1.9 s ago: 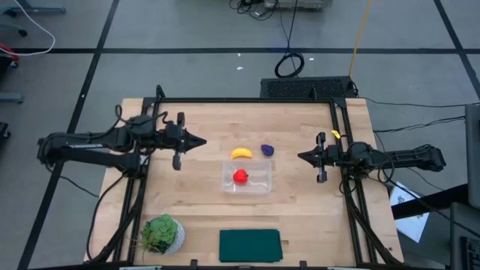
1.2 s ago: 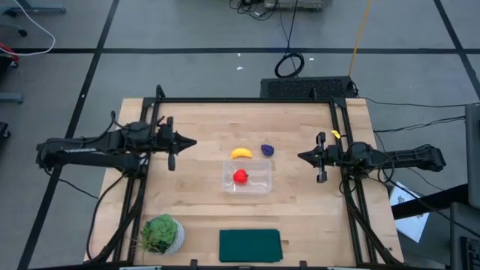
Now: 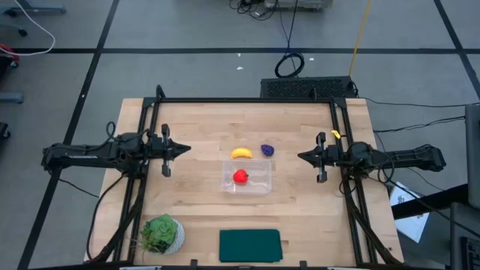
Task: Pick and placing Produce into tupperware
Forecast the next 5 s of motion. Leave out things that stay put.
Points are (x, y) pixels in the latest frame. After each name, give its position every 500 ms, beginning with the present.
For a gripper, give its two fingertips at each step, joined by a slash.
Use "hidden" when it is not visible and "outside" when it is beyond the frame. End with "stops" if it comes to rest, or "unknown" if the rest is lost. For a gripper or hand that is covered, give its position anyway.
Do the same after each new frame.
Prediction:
robot's right gripper: (298, 155)/(298, 155) (298, 155)/(298, 155) (297, 156)/(297, 156) (296, 149)/(296, 149) (291, 142)/(291, 142) (282, 135)/(282, 135) (275, 133)/(275, 133) (272, 128)/(272, 128) (267, 122)/(267, 122) (262, 119)/(262, 119) (258, 123)/(258, 123)

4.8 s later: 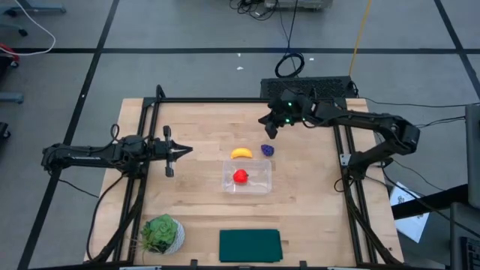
robot's right gripper: (259, 121)/(259, 121) (260, 125)/(260, 125) (264, 129)/(265, 129) (262, 139)/(266, 131) (263, 150)/(270, 137) (263, 153)/(269, 140) (263, 152)/(270, 138) (263, 151)/(270, 137) (264, 153)/(270, 140) stops

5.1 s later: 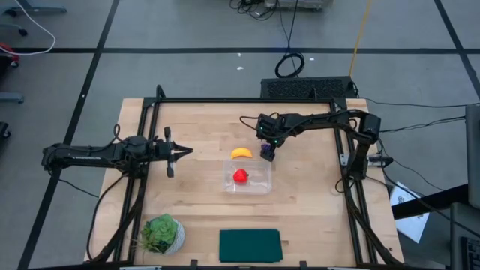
purple toy grapes: (267, 150) (267, 149) (266, 147) (262, 145) (259, 143) (255, 142) (254, 144) (257, 143) (264, 145) (275, 150) (277, 159)
robot's right gripper: (264, 156)/(270, 142) (264, 154)/(270, 143) (263, 152)/(267, 144) (260, 149)/(264, 141) (257, 146)/(259, 138) (253, 149)/(254, 140) (251, 150)/(251, 141) (253, 146)/(252, 136) (262, 150)/(260, 139) (274, 155)/(271, 145) (275, 165)/(272, 153)

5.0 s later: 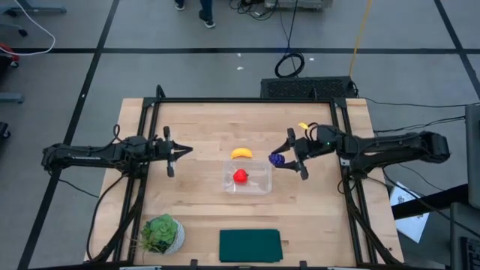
purple toy grapes: (277, 159) (283, 158) (289, 158) (289, 158) (287, 156) (278, 156) (268, 157) (258, 157) (254, 158) (254, 162) (254, 166)
robot's right gripper: (275, 165)/(272, 153) (281, 164)/(279, 152) (287, 164)/(285, 152) (288, 163)/(285, 152) (286, 160)/(284, 149) (275, 160)/(273, 149) (266, 162)/(264, 152) (255, 163)/(253, 153) (250, 163)/(250, 154) (251, 166)/(251, 157) (251, 173)/(251, 164)

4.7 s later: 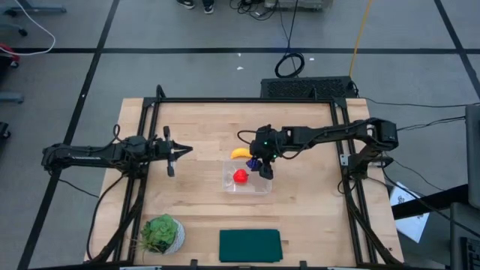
purple toy grapes: (254, 164) (254, 168) (256, 171) (257, 170) (256, 174) stops
robot's right gripper: (251, 169)/(251, 161) (252, 174)/(251, 165) (254, 177)/(252, 168) (255, 176)/(253, 167) (255, 180)/(253, 172) stops

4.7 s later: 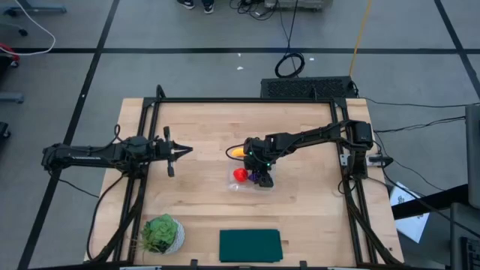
robot's right gripper: (255, 183)/(253, 175) (255, 183)/(254, 175) (256, 183)/(253, 175) (255, 184)/(252, 174) (254, 183)/(252, 173) (254, 183)/(251, 173) (253, 179)/(251, 168) (252, 174)/(251, 171) (252, 174)/(252, 173) (252, 164)/(252, 164) (258, 159)/(258, 159)

